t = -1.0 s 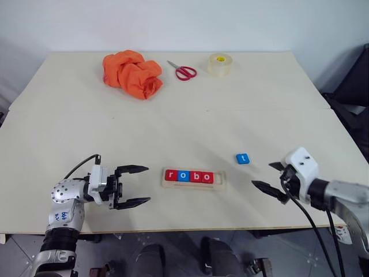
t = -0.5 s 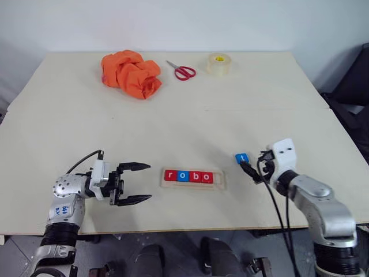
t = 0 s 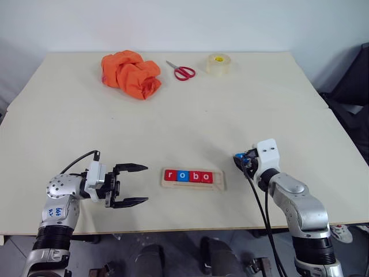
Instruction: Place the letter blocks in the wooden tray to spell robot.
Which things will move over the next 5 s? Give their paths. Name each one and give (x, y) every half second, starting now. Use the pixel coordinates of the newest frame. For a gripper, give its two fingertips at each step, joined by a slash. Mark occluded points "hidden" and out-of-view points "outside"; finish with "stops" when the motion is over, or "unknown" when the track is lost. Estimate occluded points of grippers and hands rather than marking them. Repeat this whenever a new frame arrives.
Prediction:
blue letter t block: (242, 159) (247, 159) (246, 177) (247, 177) (247, 178) (241, 178) (230, 170) (220, 176) (216, 177) (219, 173) (218, 177)
left gripper: (148, 168)/(149, 199) (152, 164)/(153, 193) (155, 159)/(155, 188) (155, 161)/(156, 189) (153, 180)/(153, 211) (148, 181)/(150, 212) (147, 175)/(147, 206) (146, 176)/(147, 207) (147, 175)/(150, 206) (149, 175)/(151, 206) (148, 173)/(151, 203)
right gripper: (234, 157)/(249, 152) (241, 158)/(253, 155) (237, 175)/(253, 171) (241, 182)/(259, 163) (242, 193)/(247, 171) (239, 184)/(242, 172) (228, 176)/(230, 164) (219, 183)/(220, 170) (214, 183)/(214, 170) (218, 179)/(219, 167) (220, 184)/(221, 170)

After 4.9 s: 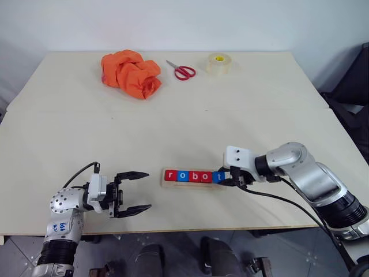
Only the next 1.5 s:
left gripper: (149, 175)/(152, 205) (142, 167)/(147, 195) (134, 158)/(142, 185) (127, 154)/(137, 180)
right gripper: (218, 184)/(219, 171) (229, 184)/(229, 165) (240, 184)/(240, 160) (250, 179)/(250, 152)

